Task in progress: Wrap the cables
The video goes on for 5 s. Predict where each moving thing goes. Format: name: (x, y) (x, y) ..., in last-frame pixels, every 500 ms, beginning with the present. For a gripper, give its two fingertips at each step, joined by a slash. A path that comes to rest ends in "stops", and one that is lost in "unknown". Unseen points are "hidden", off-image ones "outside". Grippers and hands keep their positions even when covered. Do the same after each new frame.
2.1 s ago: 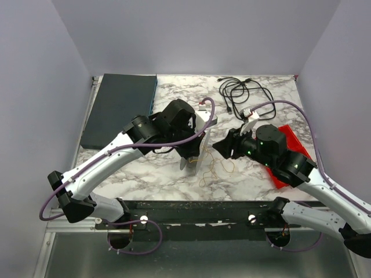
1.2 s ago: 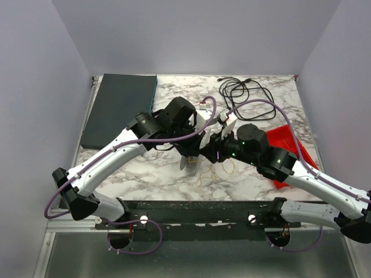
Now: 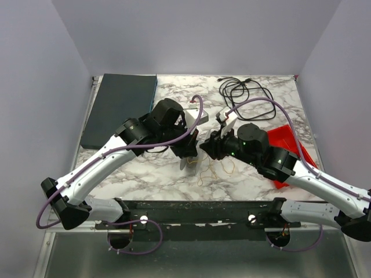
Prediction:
thin yellow wire: (212, 168) (211, 168) (211, 168) (211, 168) (210, 167) (210, 167) (209, 166) (210, 165) (211, 165) (212, 163) (214, 161)
robot's left gripper: (197, 154)/(197, 154) (196, 156)/(196, 156) (196, 157)/(196, 157) (197, 157)/(197, 157) (193, 157)/(193, 157) (192, 157)/(192, 157) (193, 155)/(193, 155) (193, 155)/(193, 155) (192, 151)/(192, 151) (198, 131)/(209, 138) (192, 127)/(201, 132)
robot's right gripper: (200, 144)/(205, 141) (194, 153)/(199, 147) (195, 143)/(202, 137) (194, 142)/(202, 136) (199, 150)/(208, 143) (196, 155)/(202, 151) (202, 149)/(203, 148) (201, 147)/(203, 146) (205, 144)/(205, 144) (214, 137)/(215, 137) (239, 116)/(239, 116)

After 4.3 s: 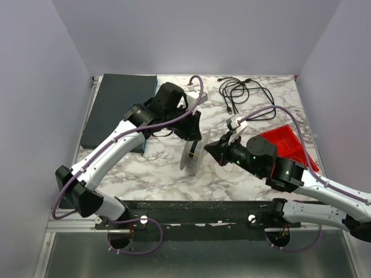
thin yellow wire: (212, 164) (214, 162) (214, 160) (213, 163) (212, 164) (211, 165) (210, 164) (209, 165) (210, 184) (209, 193) (208, 194)
robot's left gripper: (199, 137)/(201, 138) (198, 127)/(209, 134) (183, 132)/(191, 137) (176, 142)/(185, 147) (179, 147)/(191, 151) (179, 146)/(190, 149) (183, 147)/(189, 148) (186, 147)/(186, 147) (188, 146)/(188, 146) (191, 144)/(191, 144) (194, 139)/(197, 140)
robot's right gripper: (205, 145)/(206, 145) (235, 116)/(235, 116) (216, 128)/(216, 128) (191, 138)/(191, 138) (186, 141)/(186, 141) (186, 144)/(186, 144) (184, 144)/(184, 144) (185, 143)/(185, 143) (186, 142)/(186, 142) (202, 143)/(212, 142) (230, 180)/(236, 182)

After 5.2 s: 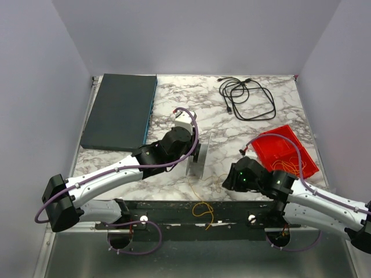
white spool: (197, 153) (197, 153) (197, 153) (197, 153) (197, 153) (197, 153) (196, 152) (197, 151) (199, 147) (201, 142) (203, 137)
thin yellow wire: (208, 194) (208, 194) (209, 194) (209, 193) (209, 193) (208, 188) (207, 176) (205, 170) (211, 172) (213, 171) (212, 166)
robot's left gripper: (193, 139)/(198, 140) (194, 140)/(199, 141) (193, 139)/(198, 141) (193, 139)/(198, 140) (193, 139)/(198, 140) (194, 139)/(200, 140) (193, 136)/(202, 139) (182, 133)/(192, 138) (187, 143)/(196, 148) (191, 143)/(199, 146) (191, 143)/(193, 143)
robot's right gripper: (223, 184)/(228, 185) (208, 204)/(215, 199) (205, 214)/(214, 205) (202, 215)/(211, 204) (205, 211)/(207, 207) (203, 196)/(203, 196) (203, 173)/(203, 173) (203, 163)/(203, 163) (207, 147)/(207, 147) (205, 135)/(205, 135) (205, 127)/(205, 127)

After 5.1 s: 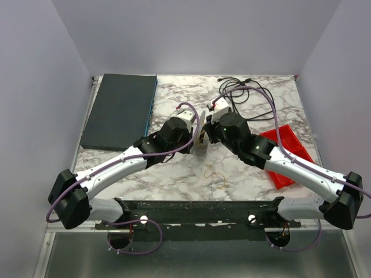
white spool: (203, 136) (205, 127) (209, 119) (211, 114) (210, 123) (204, 144) (203, 146) stops
thin yellow wire: (212, 166) (211, 160) (211, 158) (212, 156) (213, 156) (214, 158) (217, 156) (221, 154) stops
robot's left gripper: (192, 143)/(193, 143) (194, 139)/(194, 139) (194, 128)/(201, 130) (200, 111)/(207, 112) (201, 113)/(201, 113) (193, 141)/(193, 141) (192, 142)/(192, 142) (191, 141)/(194, 142) (191, 139)/(195, 141) stops
robot's right gripper: (206, 126)/(206, 126) (206, 125)/(206, 125) (207, 125)/(207, 125) (211, 120)/(211, 120) (216, 114)/(216, 114) (207, 116)/(207, 116) (204, 130)/(204, 130) (207, 137)/(207, 137) stops

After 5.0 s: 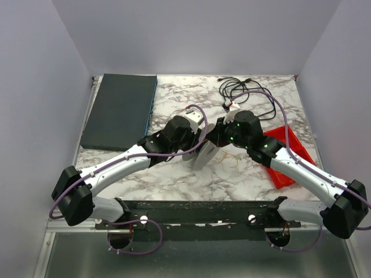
white spool: (202, 146) (202, 145) (199, 144) (194, 131) (194, 120) (201, 118) (201, 112) (192, 104) (183, 103) (191, 119) (196, 121)
thin yellow wire: (222, 155) (223, 155) (222, 151) (215, 140) (209, 130) (208, 127) (200, 115) (193, 114) (197, 128) (205, 109) (202, 118)
robot's left gripper: (193, 139)/(198, 142) (197, 139)/(197, 139) (190, 138)/(190, 138) (177, 122)/(177, 122) (179, 118)/(179, 118) (185, 115)/(185, 115) (186, 111)/(186, 111) (174, 97)/(174, 97) (172, 98)/(172, 98) (181, 117)/(181, 117) (180, 117)/(180, 117)
robot's right gripper: (206, 135)/(206, 135) (206, 134)/(206, 134) (225, 121)/(225, 121) (207, 128)/(215, 127) (202, 139)/(212, 138) (206, 138)/(217, 138) (204, 142)/(213, 143) (194, 161)/(194, 161) (210, 137)/(210, 137) (237, 81)/(237, 81) (224, 114)/(224, 114)

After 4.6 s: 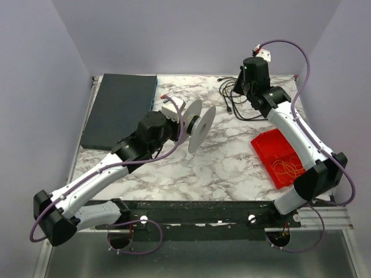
white spool: (195, 126) (197, 119) (195, 110) (197, 109) (202, 108) (203, 109) (200, 114) (198, 118) stops
thin yellow wire: (204, 115) (202, 119) (199, 118) (202, 123) (207, 124) (207, 123) (202, 129) (199, 130) (196, 128) (195, 128) (194, 129)
robot's left gripper: (183, 122)/(183, 122) (179, 115)/(179, 115) (180, 102)/(180, 102) (183, 99)/(183, 99) (194, 102)/(194, 102) (196, 106)/(196, 106) (194, 112)/(194, 112) (189, 118)/(189, 118) (186, 114)/(187, 114) stops
robot's right gripper: (238, 83)/(238, 83) (220, 126)/(220, 126) (207, 138)/(207, 139) (201, 144)/(201, 144) (203, 134)/(203, 134) (205, 135)/(206, 135) (200, 139)/(201, 139) (200, 141)/(204, 141) (202, 150)/(208, 150) (200, 145)/(207, 146) (199, 146)/(199, 146)

